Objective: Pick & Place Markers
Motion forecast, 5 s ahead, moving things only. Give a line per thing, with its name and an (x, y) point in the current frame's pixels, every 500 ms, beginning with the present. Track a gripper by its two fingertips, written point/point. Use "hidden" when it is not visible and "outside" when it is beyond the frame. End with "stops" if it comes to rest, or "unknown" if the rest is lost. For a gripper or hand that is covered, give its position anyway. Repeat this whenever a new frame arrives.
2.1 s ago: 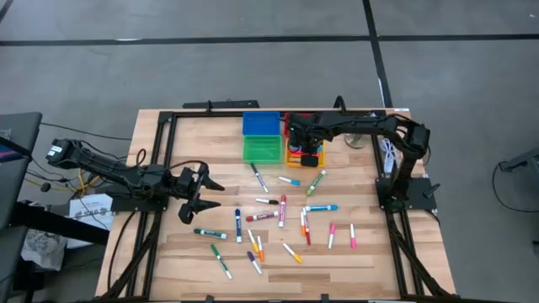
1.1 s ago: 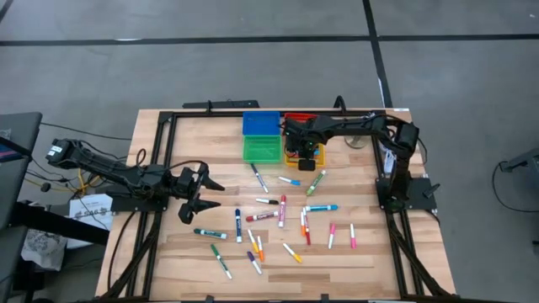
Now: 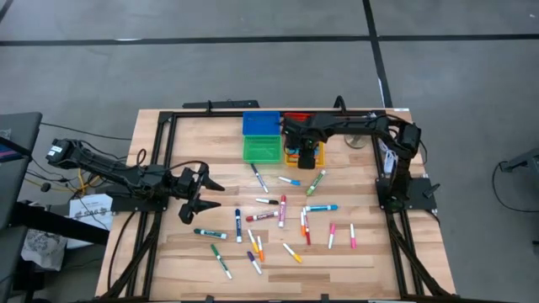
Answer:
robot's right gripper: (304, 153)/(304, 147) (296, 156)/(296, 150) (298, 180)/(298, 173) (302, 195)/(303, 188) (315, 206)/(317, 199) (318, 209)/(319, 202) (320, 214)/(321, 207) (324, 210)/(325, 204) (325, 206)/(324, 200) (321, 208)/(319, 202) (320, 209)/(318, 200)

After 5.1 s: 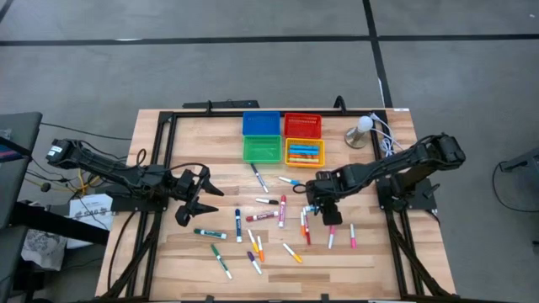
light blue dry-erase marker: (322, 208) (322, 208) (322, 206) (328, 205) (328, 197) (328, 189) (303, 173) (306, 138) (306, 119) stops
robot's right gripper: (320, 209)/(318, 199) (318, 212)/(317, 202) (318, 209)/(317, 204) (322, 206)/(322, 202) (316, 202)/(316, 199) (331, 189)/(327, 187) (298, 174)/(298, 171) (300, 139)/(301, 136) (300, 120)/(301, 117) (301, 120)/(302, 117) (300, 126)/(300, 124)

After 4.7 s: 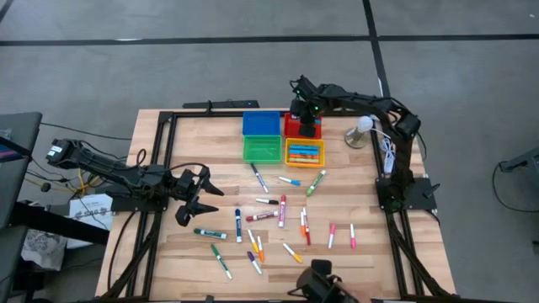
robot's right gripper: (301, 121)/(302, 119) (300, 126)/(300, 123) (298, 129)/(298, 125) (298, 130)/(297, 123) (294, 130)/(294, 124) (297, 161)/(295, 155) (311, 191)/(309, 185) (323, 197)/(321, 191) (320, 194)/(318, 188) (318, 188)/(313, 179) (318, 190)/(313, 181)

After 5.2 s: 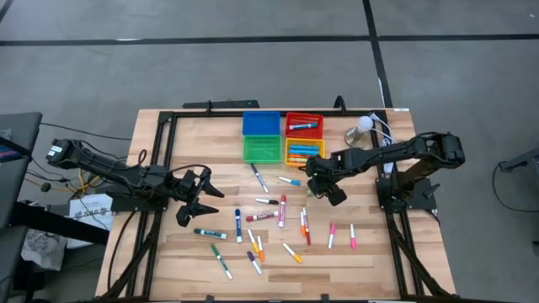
light green dry-erase marker: (316, 183) (316, 183) hidden (323, 189) (323, 189) (323, 190) (323, 190) (324, 190) (325, 189) (326, 192) (316, 203)
robot's right gripper: (319, 190)/(314, 181) (316, 193)/(310, 185) (318, 196)/(313, 188) (316, 195)/(312, 188) (317, 196)/(313, 187) (321, 196)/(318, 188) (325, 195)/(321, 187) (324, 194)/(321, 188) (326, 192)/(325, 190) (328, 199)/(327, 197) (314, 208)/(313, 207)

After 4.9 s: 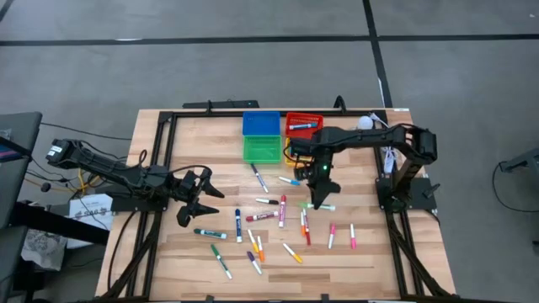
light green dry-erase marker: (318, 206) (311, 191) (306, 152) (302, 117) (303, 122) (304, 128) (304, 133) (304, 133) (304, 133) hidden (304, 133)
robot's left gripper: (225, 198)/(219, 211) (225, 198)/(219, 212) (225, 198)/(219, 212) (226, 198)/(219, 212) (226, 198)/(220, 211) (226, 198)/(220, 211) (226, 198)/(220, 211) (226, 198)/(220, 211) (226, 198)/(220, 212) (226, 199)/(220, 213) (220, 207)/(212, 220)
robot's right gripper: (316, 209)/(314, 208) (310, 199)/(309, 197) (302, 153)/(301, 150) (300, 119)/(300, 116) (302, 127)/(302, 125) (301, 128)/(301, 126) (300, 131)/(301, 124) (302, 123)/(303, 117) (300, 136)/(300, 130) (293, 164)/(293, 157) (288, 185)/(292, 180)

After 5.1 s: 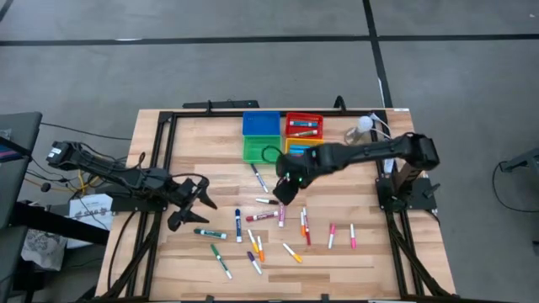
pink dry-erase marker: (282, 211) (282, 211) (282, 211) (282, 211) (282, 211) (283, 211) (286, 210) (286, 210) (291, 198) (295, 187) (299, 176)
robot's right gripper: (285, 190)/(290, 185) (285, 209)/(291, 206) (278, 212)/(285, 210) (276, 211)/(283, 210) (278, 210)/(285, 209) (280, 211)/(287, 209) (282, 211)/(289, 209) (284, 208)/(288, 207) (284, 206)/(288, 206) (282, 201)/(285, 200) (295, 174)/(299, 173)

